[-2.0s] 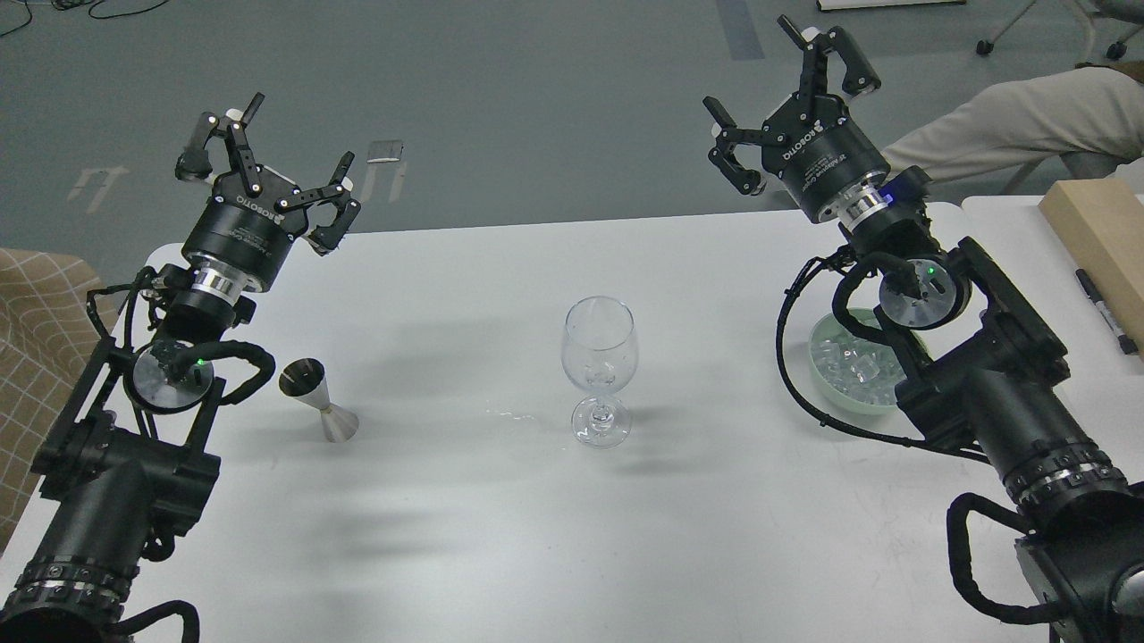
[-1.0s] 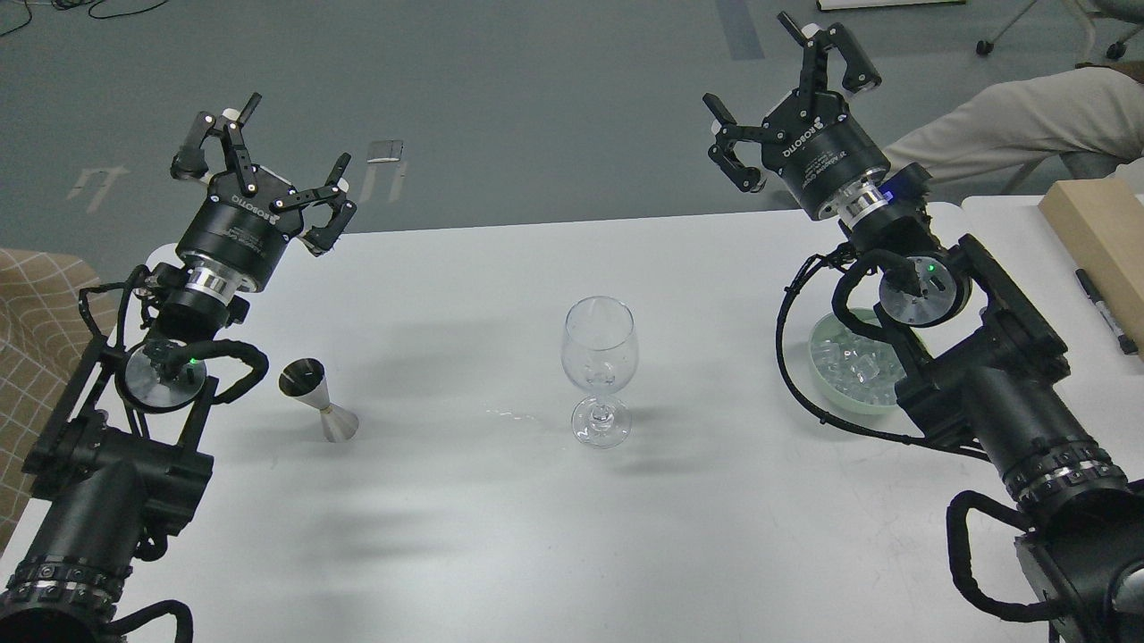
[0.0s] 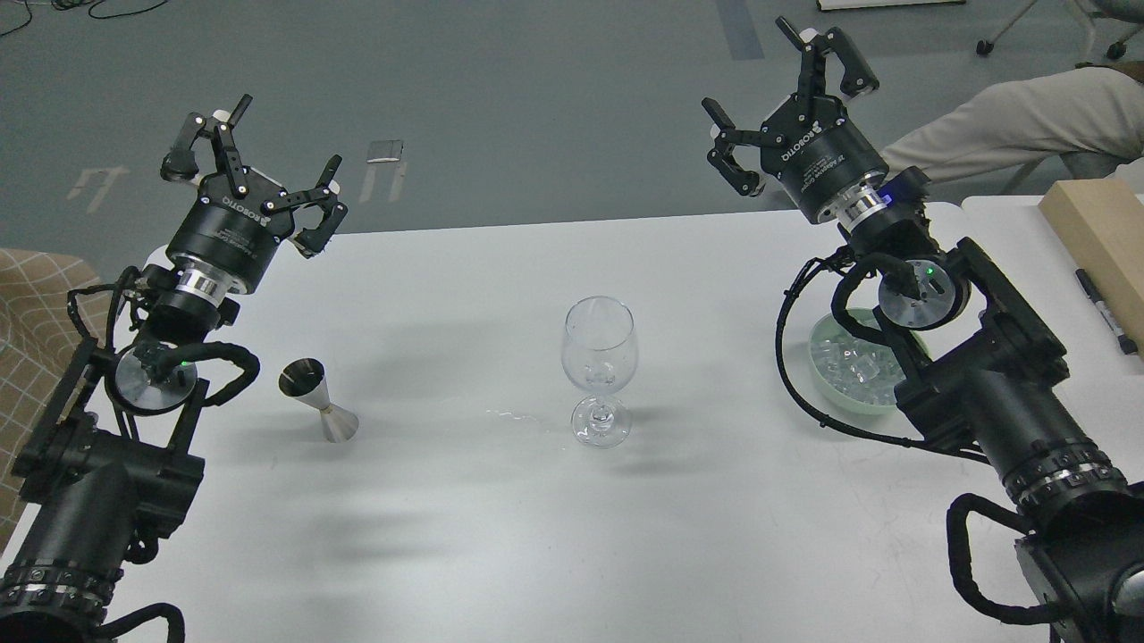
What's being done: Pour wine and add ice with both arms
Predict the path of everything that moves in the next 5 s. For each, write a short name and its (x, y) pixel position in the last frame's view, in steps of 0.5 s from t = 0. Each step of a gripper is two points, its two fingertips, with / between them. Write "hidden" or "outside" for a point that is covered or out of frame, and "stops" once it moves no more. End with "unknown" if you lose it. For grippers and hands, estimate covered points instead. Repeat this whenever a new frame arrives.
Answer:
robot's left gripper: (248, 101)/(331, 155) (247, 103)/(331, 156) (248, 106)/(331, 159) (247, 112)/(329, 165) (241, 104)/(321, 162) (238, 95)/(318, 155) (232, 95)/(315, 155) (210, 91)/(297, 149) (151, 103)/(249, 157) (141, 158)/(245, 207) (140, 271)/(244, 308)

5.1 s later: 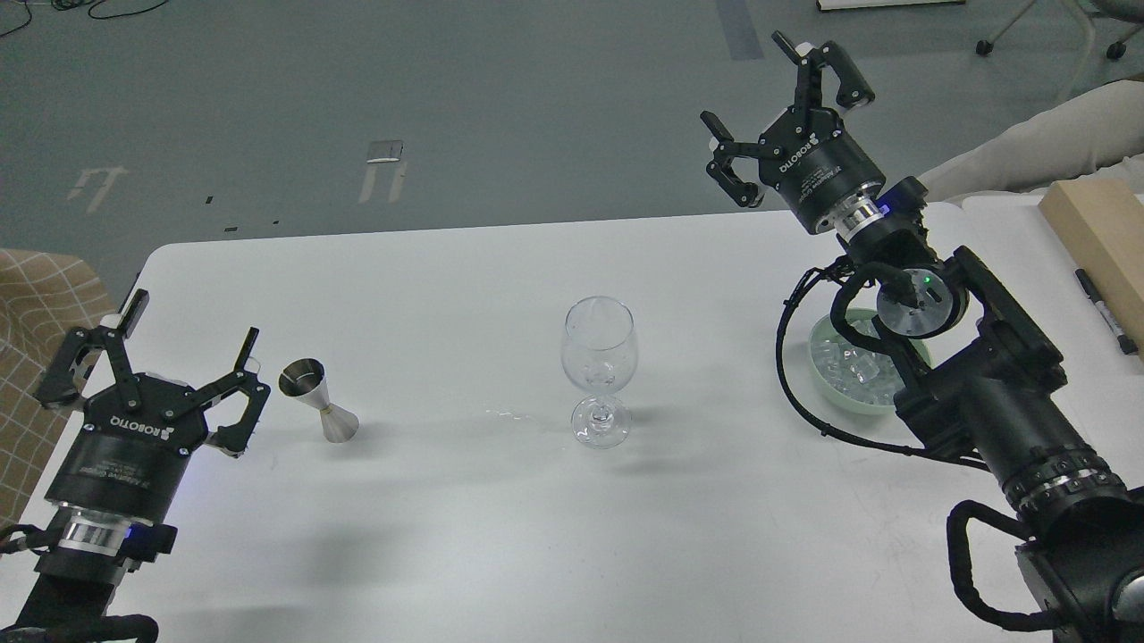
robot's left gripper: (144, 289)/(246, 323) (165, 360)/(261, 383) (215, 398)/(304, 416) (241, 419)/(327, 430) (261, 420)/(345, 431) (263, 424)/(346, 434) (266, 432)/(349, 442) (269, 426)/(350, 436) (274, 419)/(353, 427) (277, 413)/(354, 421) (278, 397)/(354, 404)

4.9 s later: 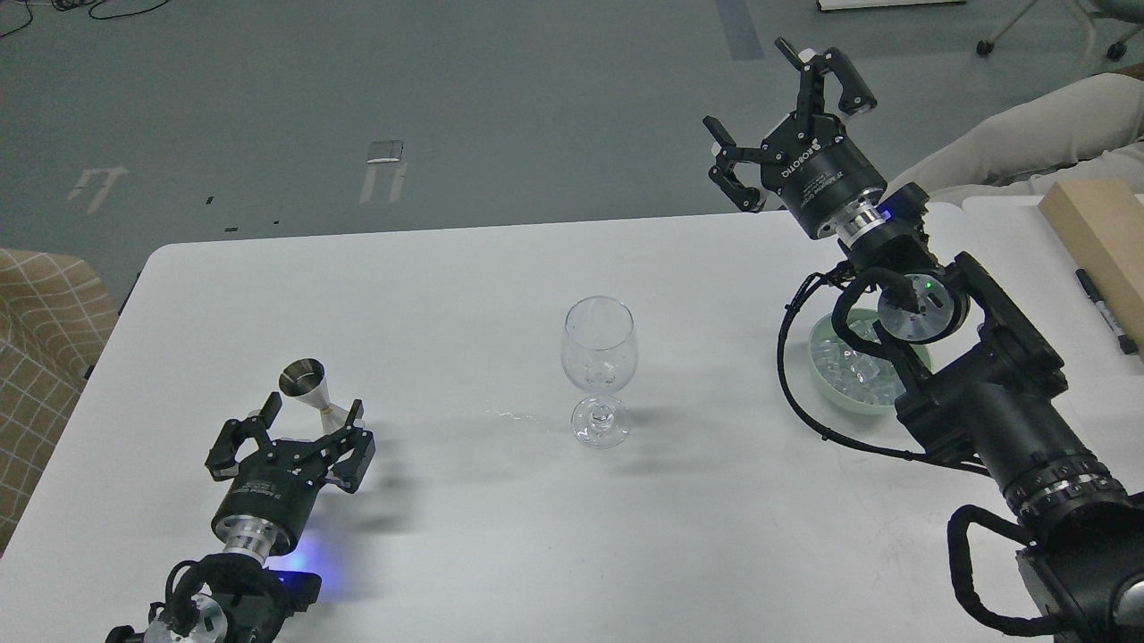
steel jigger: (318, 400) (318, 400) (318, 400) (318, 400) (318, 400) (315, 399) (313, 391) (308, 379) (309, 359) (312, 328) (335, 310)
robot's left gripper: (279, 399)/(355, 405) (281, 397)/(355, 402) (284, 391)/(356, 396) (292, 381)/(347, 385) (301, 377)/(341, 379) (305, 378)/(335, 380) (306, 377)/(326, 378) (304, 370)/(321, 371) (309, 348)/(325, 349) (310, 312)/(325, 313) (346, 299)/(358, 301)

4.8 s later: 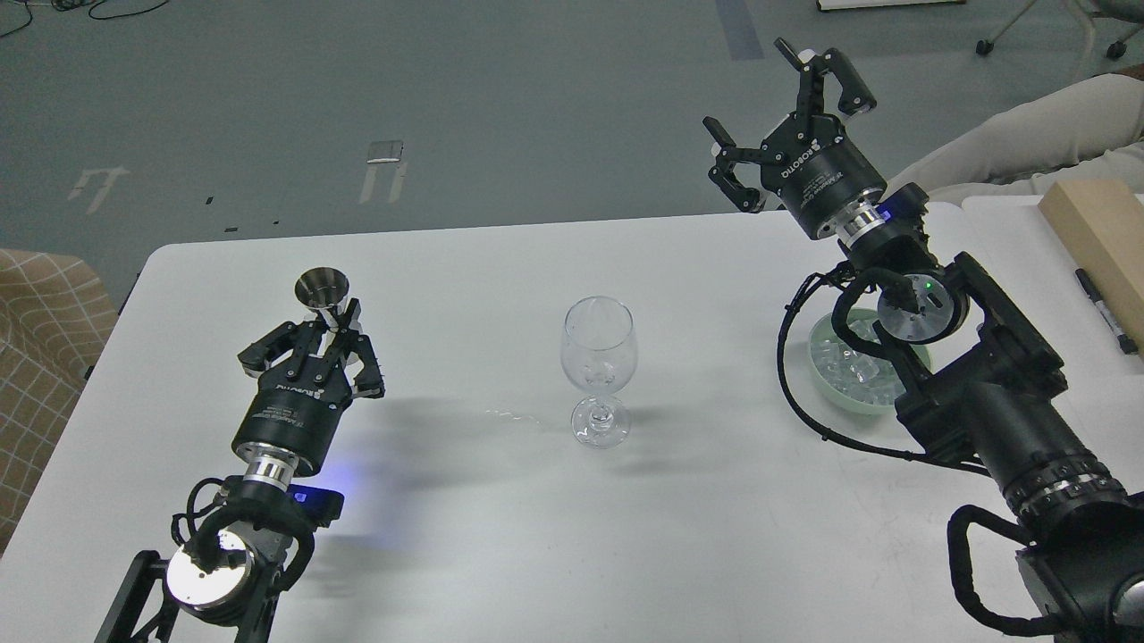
steel jigger: (329, 314) (350, 301) (375, 291) (396, 285) (417, 278) (436, 272) (457, 265) (476, 262) (483, 260) stops
robot's left gripper: (333, 300)/(346, 302) (368, 288)/(381, 292) (380, 271)/(392, 276) (411, 267)/(424, 273) (427, 253)/(440, 260) (444, 247)/(456, 254) (476, 241)/(488, 249) (482, 231)/(493, 240) (503, 234)/(513, 242) stops

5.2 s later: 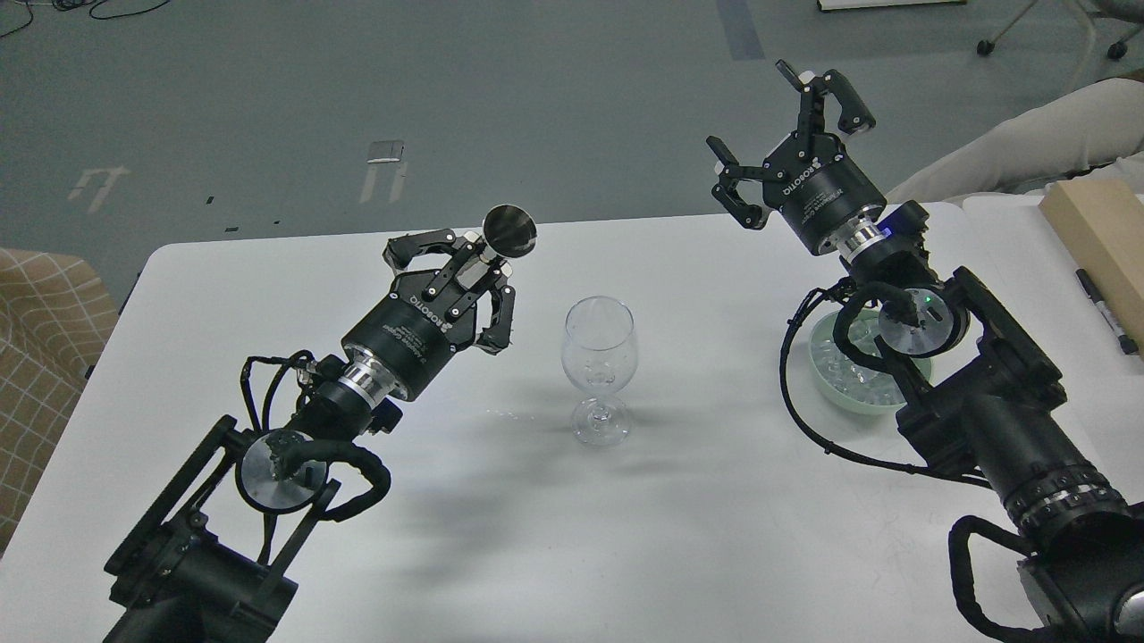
steel jigger: (486, 254) (502, 248) (508, 247) (517, 239) (529, 230) (546, 230) (549, 227) (551, 230) stops
robot's left gripper: (498, 229)/(507, 238) (518, 222)/(527, 231) (520, 219)/(530, 229) (538, 214)/(547, 224) (543, 202)/(552, 213) (562, 204)/(570, 215) stops

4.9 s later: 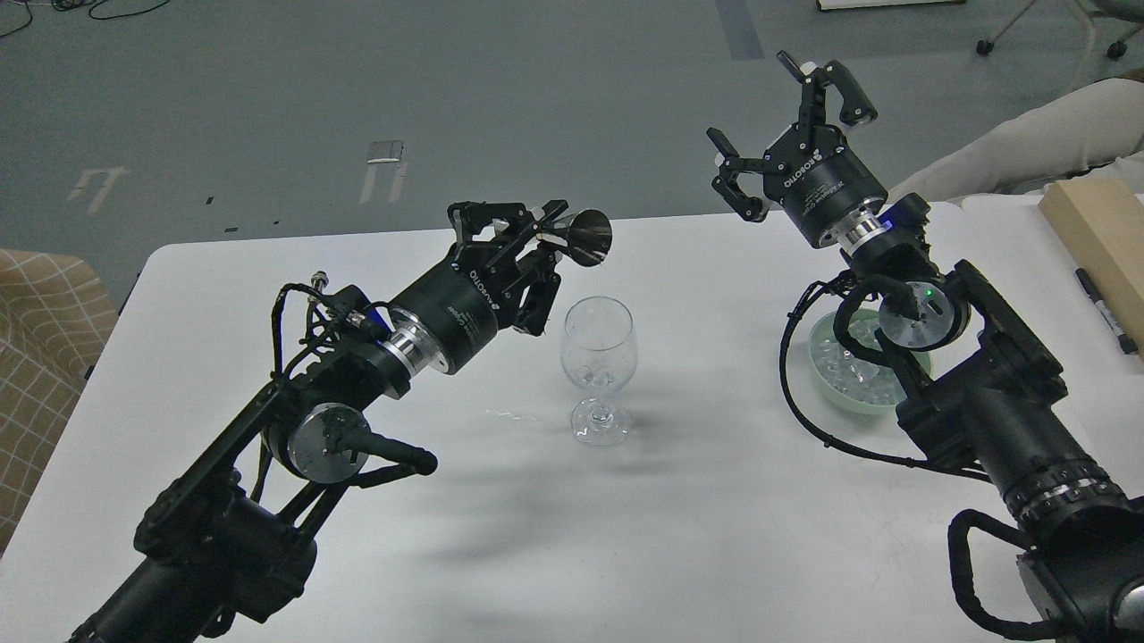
steel jigger: (554, 238) (556, 239) (556, 241) (551, 243) (550, 240) (548, 238) (554, 239) (554, 235) (554, 237) (551, 244) (519, 231)
robot's left gripper: (563, 208)/(568, 218) (562, 210)/(566, 220) (564, 211)/(567, 221) (560, 214)/(563, 224) (558, 212)/(560, 222) (553, 209)/(555, 219) (563, 209)/(565, 218) (565, 205)/(566, 214) (562, 206)/(563, 215) (560, 213)/(561, 222) (521, 204)/(526, 215)

